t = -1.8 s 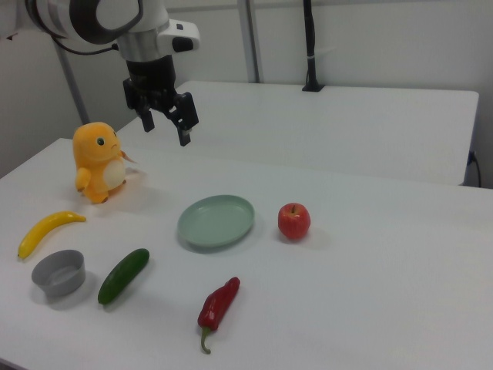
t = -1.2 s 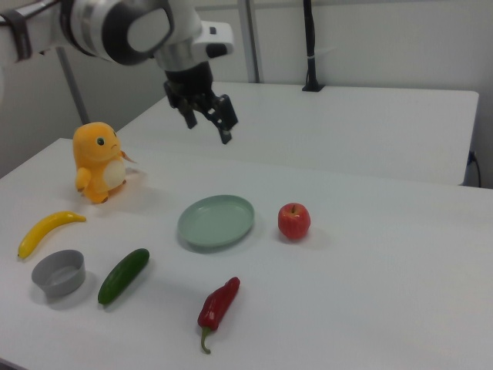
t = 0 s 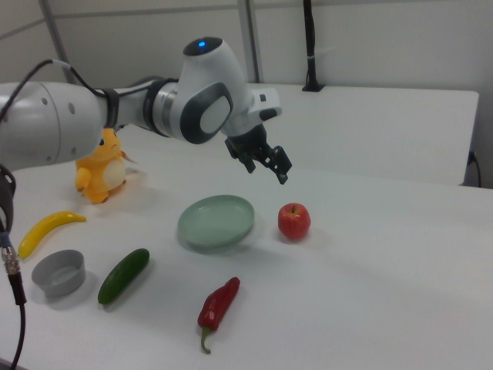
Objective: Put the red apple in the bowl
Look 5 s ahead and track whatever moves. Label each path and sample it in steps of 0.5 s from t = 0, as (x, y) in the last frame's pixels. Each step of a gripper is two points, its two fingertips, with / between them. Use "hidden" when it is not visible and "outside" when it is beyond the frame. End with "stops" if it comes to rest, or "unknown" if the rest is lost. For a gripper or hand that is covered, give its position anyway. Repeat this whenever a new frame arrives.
red apple: (294, 221) (294, 221) (294, 221) (294, 221) (294, 221) (294, 221) (294, 210) (293, 199) (257, 187) (209, 176) (159, 174)
gripper: (282, 180)/(252, 171) (296, 194)/(265, 191) (301, 199)/(268, 200) (304, 206)/(271, 210) (306, 208)/(273, 213) (307, 214)/(274, 219) (305, 216)/(280, 221) (305, 200)/(280, 204) (279, 169)/(255, 172) (223, 160)/(198, 162) (169, 173)/(144, 173)

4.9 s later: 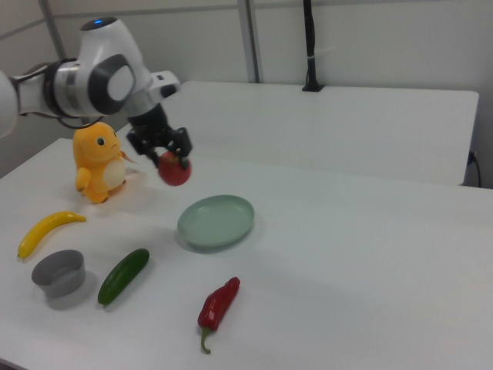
red apple: (175, 168) (120, 188) (91, 210) (63, 233) (51, 249) (52, 262) (53, 273) stops
gripper: (186, 167)/(162, 166) (128, 189)/(103, 188) (90, 207)/(64, 207) (69, 228)/(41, 230) (62, 244)/(35, 247) (67, 255)/(38, 258) (70, 251)/(34, 255) (77, 234)/(42, 237) (128, 193)/(96, 191) (175, 170)/(144, 164) (183, 170)/(152, 162)

